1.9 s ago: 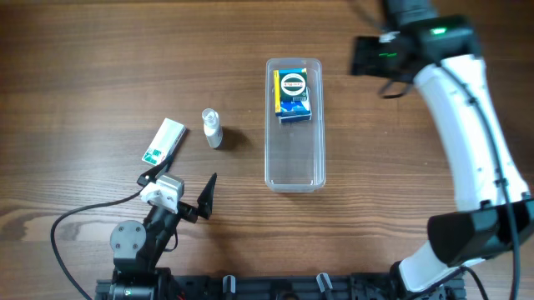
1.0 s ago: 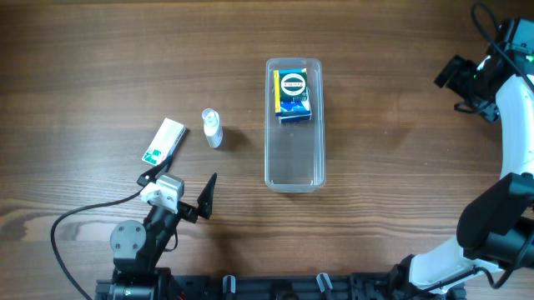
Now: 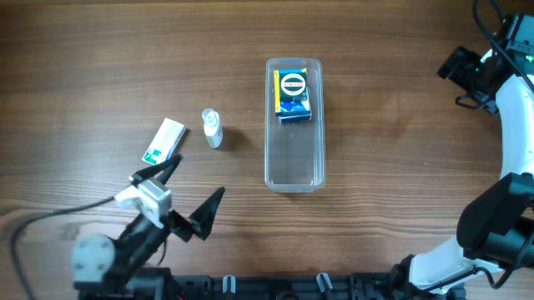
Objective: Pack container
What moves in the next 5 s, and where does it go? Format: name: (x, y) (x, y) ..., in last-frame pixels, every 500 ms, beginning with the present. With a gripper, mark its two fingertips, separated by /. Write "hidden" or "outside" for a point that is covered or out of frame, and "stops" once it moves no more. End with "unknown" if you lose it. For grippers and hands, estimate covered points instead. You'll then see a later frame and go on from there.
robot's left gripper: (182, 155)/(222, 185) (148, 149)/(194, 150) (141, 147)/(183, 145) (133, 142)/(173, 135) (139, 141)/(175, 149) (143, 136)/(176, 148) (144, 138)/(178, 149) (145, 139)/(178, 149) (145, 142)/(178, 152) (147, 138)/(172, 145) (149, 141)/(170, 146)

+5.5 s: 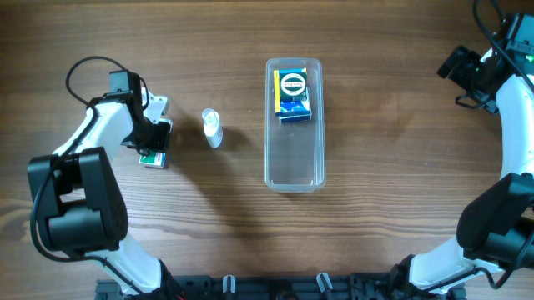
white and green box: (156, 143) (156, 138) (156, 138) (156, 138) (156, 138) (156, 138) (149, 138) (151, 138) (177, 103) (255, 103) (312, 134)
robot's left gripper: (152, 143)/(167, 145) (137, 106)/(156, 107) (132, 135)/(166, 136) (135, 139)/(168, 141) (138, 138)/(169, 140) (139, 139)/(170, 141) (146, 138)/(163, 139) (148, 138)/(163, 139) (151, 82)/(169, 85) (264, 101)/(279, 111) (300, 121)/(318, 122)

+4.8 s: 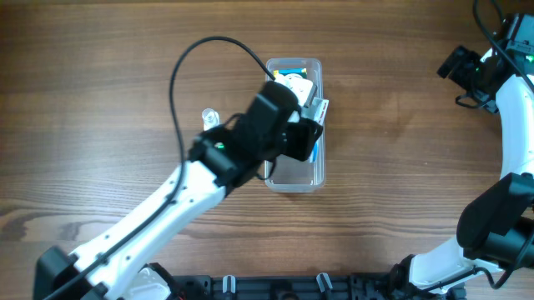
white and green box: (314, 130) (311, 140) (307, 150) (306, 156) stops
robot's left gripper: (303, 122)/(319, 129) (299, 127)/(315, 127) (291, 145)/(308, 144) (298, 153)/(320, 154) (276, 120)/(307, 120) (212, 106)/(257, 110) (188, 107)/(230, 109) (195, 124)/(232, 128) (202, 124)/(226, 127) (203, 123)/(224, 126) (202, 124)/(222, 126)

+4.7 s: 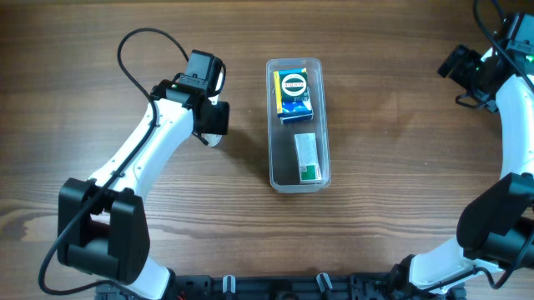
small white bottle: (212, 127) (212, 127) (212, 127) (212, 127) (214, 129) (225, 131) (252, 134) (271, 139) (288, 145) (287, 150) (283, 158)
robot's left gripper: (203, 121)/(223, 123) (201, 124)/(223, 126) (202, 120)/(224, 123) (206, 123)/(226, 127) (209, 124)/(223, 126) (211, 124)/(221, 126) (231, 122)/(242, 124) (278, 136)/(290, 137) (280, 141)/(291, 140) (279, 148)/(291, 147) (274, 154)/(288, 152)

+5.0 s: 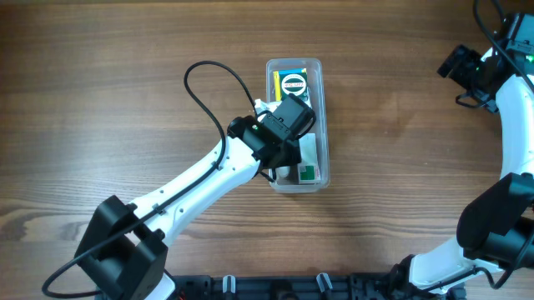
robot's left gripper: (275, 153)/(289, 152) (278, 147)/(292, 146) (279, 141)/(301, 139) (195, 138)/(244, 128) (200, 188)/(244, 181) (216, 190)/(261, 201) (216, 180)/(250, 201) (177, 158)/(218, 178) (167, 155)/(209, 171) (162, 155)/(205, 170) (162, 155)/(205, 170)

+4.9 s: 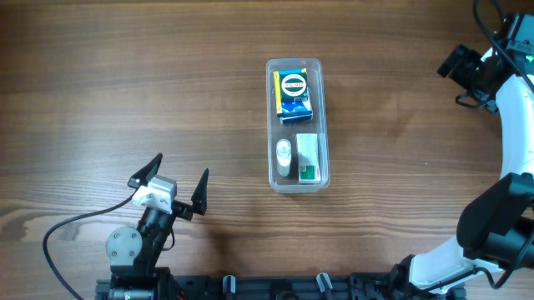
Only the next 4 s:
robot's right gripper: (447, 68)/(482, 93) (451, 41)/(493, 66) (466, 77)/(522, 96) (398, 141)/(446, 142) (384, 150)/(429, 147) (377, 154)/(422, 151) stops

